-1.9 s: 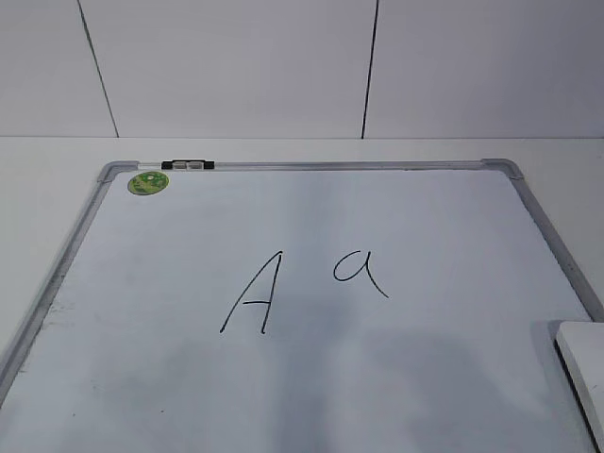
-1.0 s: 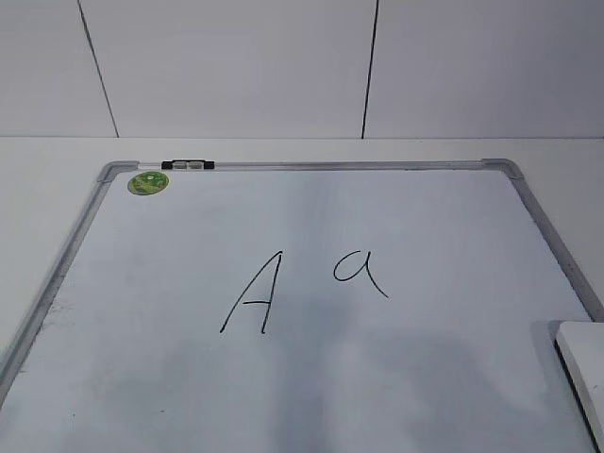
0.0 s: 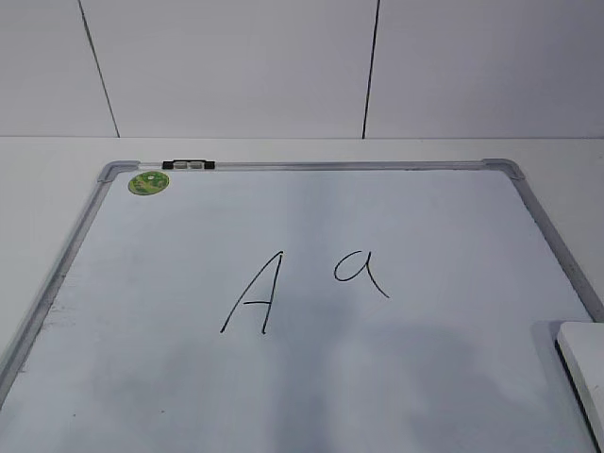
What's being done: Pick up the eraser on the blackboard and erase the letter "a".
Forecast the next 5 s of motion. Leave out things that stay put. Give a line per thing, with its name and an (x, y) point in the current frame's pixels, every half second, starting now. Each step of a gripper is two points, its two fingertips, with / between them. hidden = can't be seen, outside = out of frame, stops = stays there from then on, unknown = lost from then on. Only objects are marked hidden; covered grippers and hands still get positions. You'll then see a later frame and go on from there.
right gripper: outside outside outside outside outside outside outside (595, 367)/(602, 363) (596, 378)/(602, 375) (597, 390)/(602, 386) (594, 392)/(602, 388)

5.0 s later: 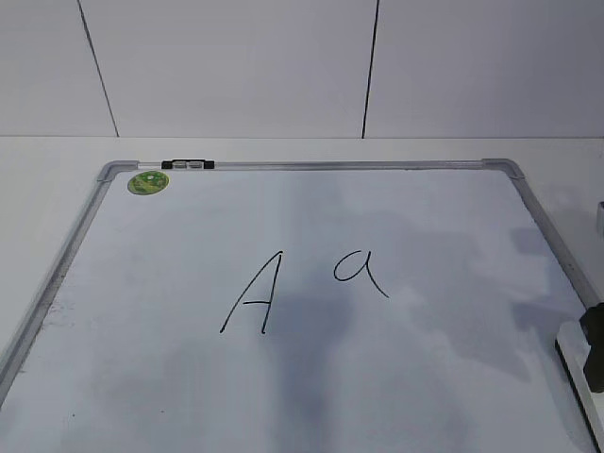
white eraser: (602, 385) (602, 385) (602, 385) (602, 385) (602, 385) (602, 385) (602, 379) (602, 367) (602, 354) (602, 316) (598, 292)
right gripper: (594, 392)/(602, 388) (591, 390)/(602, 387) (585, 394)/(602, 390) (578, 397)/(602, 394) (574, 397)/(602, 394) (570, 397)/(602, 394) (577, 389)/(602, 386) (582, 373)/(602, 369) (587, 357)/(602, 353) (575, 320)/(602, 316) (563, 296)/(602, 292)

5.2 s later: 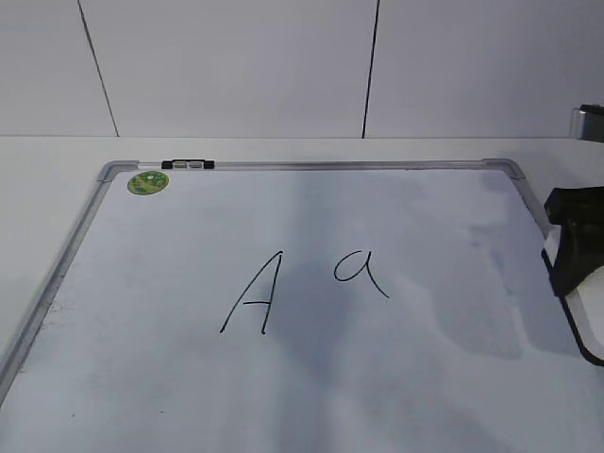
white eraser: (595, 293) (592, 294) (582, 296) stops
left gripper: outside outside outside (27, 260)/(0, 265) (38, 290)/(9, 294) (42, 293)/(13, 297) (47, 302)/(18, 305) (50, 303)/(24, 304) (52, 303)/(29, 304) stops
right gripper: (560, 296)/(602, 292) (556, 297)/(602, 293) (548, 297)/(602, 292) stops

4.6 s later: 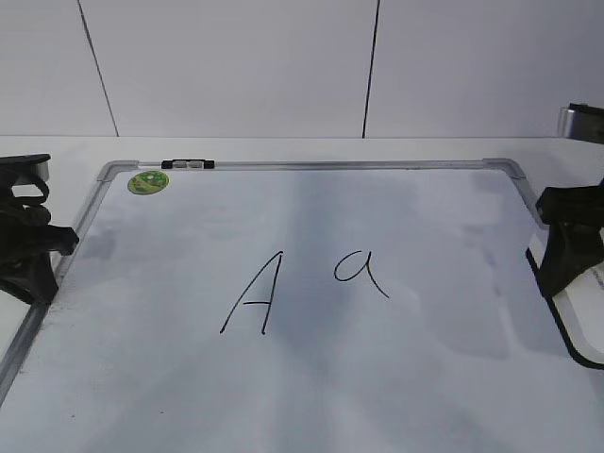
white eraser: (580, 296) (579, 297) (578, 297) (553, 304) (497, 279) (436, 268) (401, 264) (389, 271) (367, 280) (374, 266) (396, 218)
right gripper: (547, 297)/(602, 292) (546, 298)/(602, 292) (544, 298)/(602, 292) (517, 306)/(601, 297) (458, 282)/(533, 266) (403, 272)/(467, 254) (371, 270)/(430, 250) (359, 278)/(416, 255) (336, 287)/(393, 262) (343, 272)/(402, 251) (364, 222)/(426, 208)

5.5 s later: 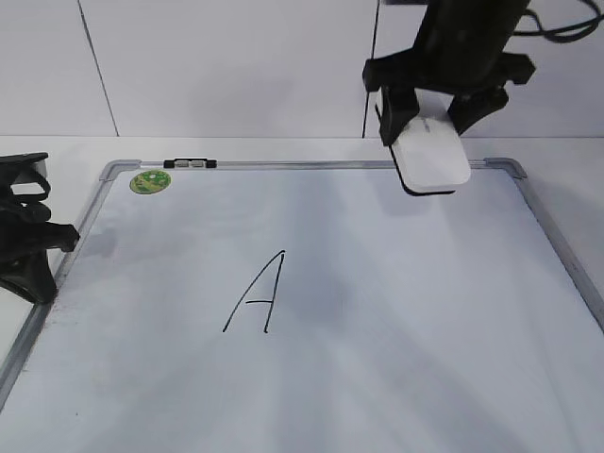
white eraser: (423, 143) (510, 80) (573, 108) (578, 159) (583, 210) (580, 248) (570, 273) (561, 268) stops
right gripper: (388, 145)/(457, 135) (470, 86)/(548, 74) (535, 114)/(602, 106) (542, 167)/(602, 159) (549, 219)/(602, 212) (546, 256)/(602, 247) (536, 278)/(602, 267) (526, 273)/(594, 264) stops

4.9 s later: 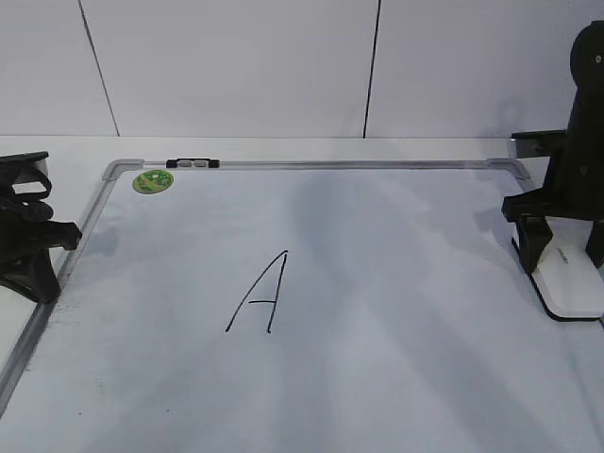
left gripper: (50, 303)/(42, 303) (50, 303)/(42, 303) (50, 303)/(42, 303) (43, 238)/(17, 241) (39, 199)/(2, 204) outside outside outside outside outside outside
right gripper: (528, 273)/(598, 267) (521, 256)/(587, 253) (529, 196)/(595, 196) (574, 127)/(600, 127) (600, 85)/(602, 85) outside outside outside outside outside outside

